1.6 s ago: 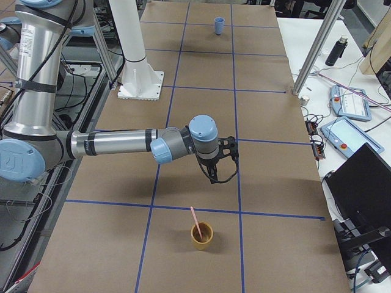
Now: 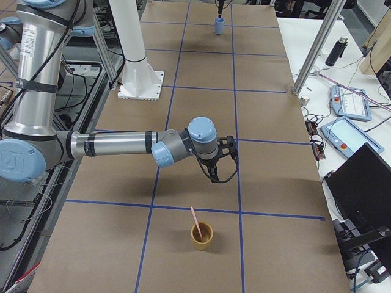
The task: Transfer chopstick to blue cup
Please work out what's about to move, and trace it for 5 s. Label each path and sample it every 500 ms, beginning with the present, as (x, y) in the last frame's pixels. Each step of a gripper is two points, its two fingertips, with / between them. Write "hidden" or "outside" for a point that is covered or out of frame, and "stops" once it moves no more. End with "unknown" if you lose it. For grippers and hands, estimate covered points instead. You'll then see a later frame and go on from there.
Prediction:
blue cup: (219, 26) (219, 26) (220, 29) (220, 38) (221, 48) (218, 62) (213, 75) (212, 78) (212, 81) (215, 83) (216, 83)
robot's left gripper: (220, 13)/(218, 19) (219, 16)/(217, 22) (218, 21)/(218, 24) (220, 23)/(220, 23) (224, 34)/(224, 35) (218, 59)/(218, 60) (210, 73)/(211, 73) (209, 76)/(209, 76) (210, 76)/(211, 76) (214, 78)/(214, 79) (215, 79)/(216, 79)
robot's right gripper: (210, 160)/(215, 179) (210, 160)/(215, 179) (210, 160)/(215, 179) (210, 160)/(215, 179) (211, 163)/(214, 183) (207, 185)/(209, 207) (203, 192)/(204, 215) (201, 194)/(201, 217) (199, 195)/(199, 218) stops

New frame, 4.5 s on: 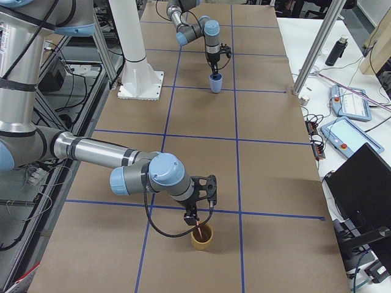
pink chopstick: (197, 224) (197, 224) (197, 224) (197, 224) (200, 222) (203, 220) (206, 216) (213, 196) (225, 156) (237, 117) (231, 98)
yellow-brown cup: (202, 236) (202, 236) (202, 236) (202, 235) (206, 231) (209, 228) stops
robot's left gripper: (214, 78)/(215, 79) (216, 79)/(216, 79) (218, 70)/(220, 76) (219, 63)/(221, 69) (219, 62)/(221, 69) (218, 63)/(221, 69) (218, 63)/(221, 70) (218, 63)/(221, 70) (219, 52)/(222, 58) (226, 29)/(226, 35) (229, 18)/(228, 23)
robot's right gripper: (198, 195)/(197, 219) (198, 195)/(197, 219) (195, 196)/(194, 220) (196, 202)/(195, 222) (196, 207)/(196, 221) (193, 214)/(193, 217) (195, 213)/(195, 215) (197, 200)/(197, 203) (209, 164)/(209, 167) (229, 106)/(229, 108) (219, 65)/(219, 66)

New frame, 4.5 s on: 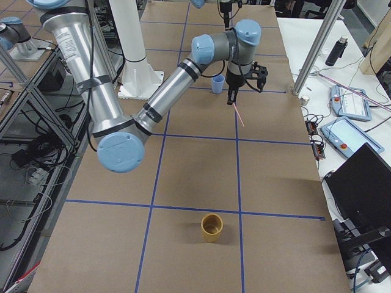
pink chopstick: (238, 114) (231, 97) (223, 79) (216, 66) (211, 76) stops
robot's left gripper: (226, 28)/(226, 33) (229, 17)/(228, 23) (229, 16)/(228, 22) (229, 16)/(228, 22) (229, 16)/(228, 22) (229, 17)/(228, 22) (229, 16)/(228, 21) (230, 9)/(227, 15) (230, 2)/(226, 8) outside/(225, 4) outside/(224, 4)
robot's right gripper: (229, 102)/(229, 104) (219, 63)/(218, 64) (213, 53)/(212, 54) (212, 57)/(211, 58) (211, 61)/(209, 65) (222, 61)/(216, 74) (229, 93)/(225, 109) (223, 137)/(225, 155) (220, 152)/(223, 171) stops

